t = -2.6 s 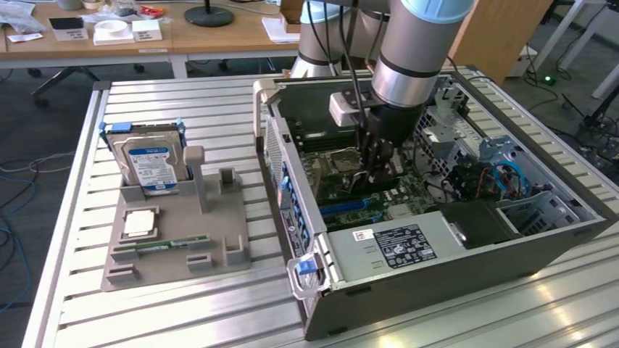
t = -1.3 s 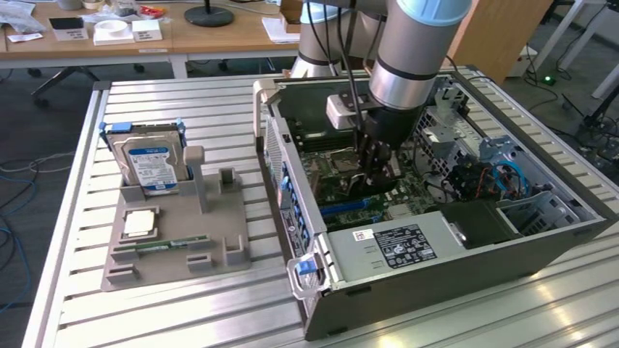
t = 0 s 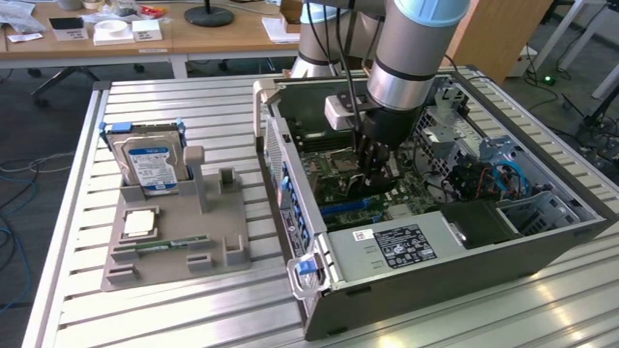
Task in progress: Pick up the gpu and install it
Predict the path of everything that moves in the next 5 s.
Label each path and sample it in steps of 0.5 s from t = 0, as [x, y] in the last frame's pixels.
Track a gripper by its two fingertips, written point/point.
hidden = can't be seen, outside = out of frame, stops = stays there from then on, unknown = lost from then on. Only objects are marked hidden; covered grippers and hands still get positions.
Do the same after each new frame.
gripper: [359, 182]/[363, 189] [359, 183]/[363, 191] [358, 185]/[362, 192] [357, 185]/[361, 192] [356, 185]/[359, 193] [354, 185]/[358, 193] [353, 186]/[357, 193] [352, 186]/[355, 194] stops

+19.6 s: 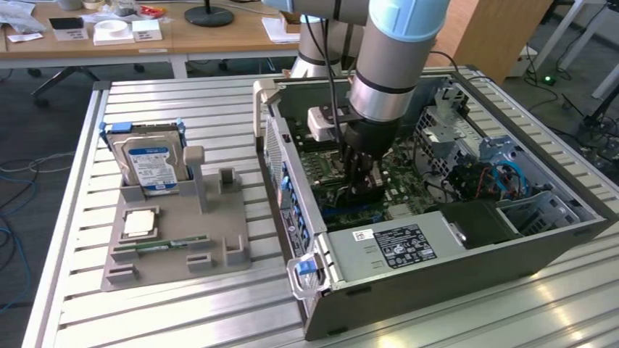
gripper: [347, 190]/[350, 197] [346, 190]/[350, 198] [346, 191]/[349, 198] [346, 191]/[349, 198] [346, 191]/[349, 198] [344, 186]/[352, 202] [345, 182]/[353, 198] [348, 173]/[355, 189] [350, 165]/[358, 181] [352, 157]/[360, 173] [354, 150]/[362, 166]

